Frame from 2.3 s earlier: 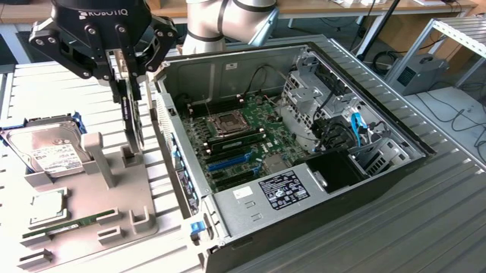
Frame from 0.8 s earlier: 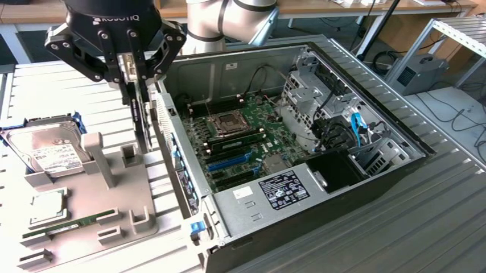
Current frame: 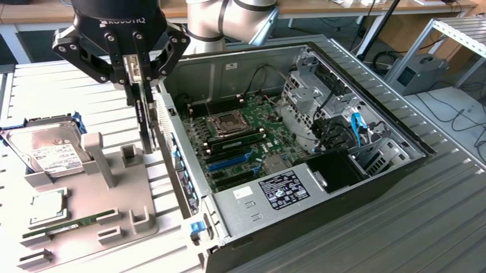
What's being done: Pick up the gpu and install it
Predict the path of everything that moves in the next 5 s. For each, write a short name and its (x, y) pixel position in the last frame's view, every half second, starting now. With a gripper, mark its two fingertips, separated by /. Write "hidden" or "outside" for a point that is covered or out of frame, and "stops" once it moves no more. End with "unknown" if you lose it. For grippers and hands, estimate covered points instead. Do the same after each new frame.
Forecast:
graphics card: (143, 108) (145, 109) (149, 109) (155, 109) (160, 109) (163, 108) (167, 107) (171, 106) (174, 106) (177, 105) (180, 105)
gripper: (149, 100)/(135, 101) (151, 100)/(138, 102) (155, 101)/(142, 102) (160, 101)/(147, 103) (165, 100)/(153, 102) (169, 100)/(157, 102) (172, 99)/(160, 101) (175, 99)/(163, 100) (178, 98)/(166, 100) (181, 98)/(169, 100) (184, 98)/(172, 99)

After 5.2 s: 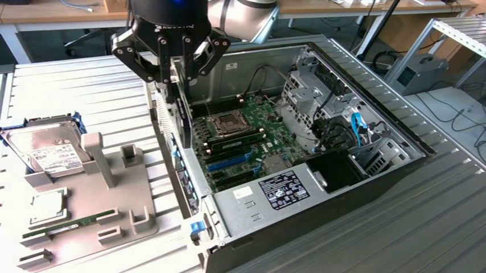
graphics card: (181, 105) (185, 104) (188, 104) (193, 103) (197, 103) (202, 103) (206, 103) (211, 102) (216, 102) (221, 102) (225, 103)
gripper: (185, 97)/(173, 99) (188, 97)/(176, 99) (191, 97)/(180, 99) (195, 96)/(184, 98) (200, 96)/(189, 98) (204, 96)/(193, 97) (209, 95)/(198, 97) (213, 95)/(202, 96) (217, 94)/(207, 96) (223, 94)/(213, 96) (228, 95)/(218, 96)

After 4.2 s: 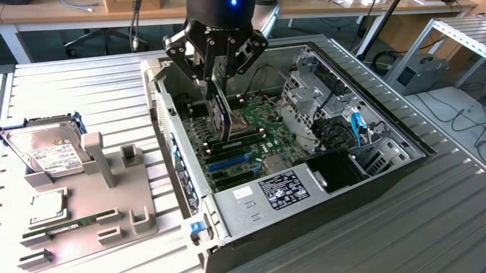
graphics card: (218, 102) (223, 102) (226, 104) (227, 107) (229, 110) (231, 113) (233, 115) (236, 117) (239, 119) (241, 121) (242, 122)
gripper: (219, 94)/(209, 96) (225, 94)/(215, 96) (229, 96)/(219, 98) (230, 99)/(220, 101) (230, 102)/(221, 103) (234, 107)/(225, 108) (236, 108)/(227, 110) (238, 110)/(229, 112) (241, 112)/(232, 113) (243, 113)/(234, 114) (244, 114)/(236, 115)

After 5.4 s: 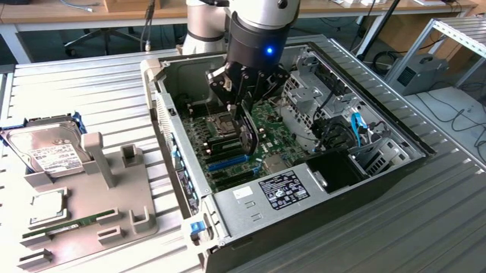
graphics card: (244, 123) (245, 123) (246, 124) (246, 125) (247, 125) (248, 125) (252, 123) (258, 122) (261, 122) stops
gripper: (246, 114)/(237, 116) (247, 115)/(239, 116) (248, 115)/(239, 116) (248, 115)/(240, 117) (249, 116)/(240, 118) (250, 117)/(242, 118) (254, 116)/(246, 117) (260, 115)/(252, 116) (264, 114)/(256, 116) stops

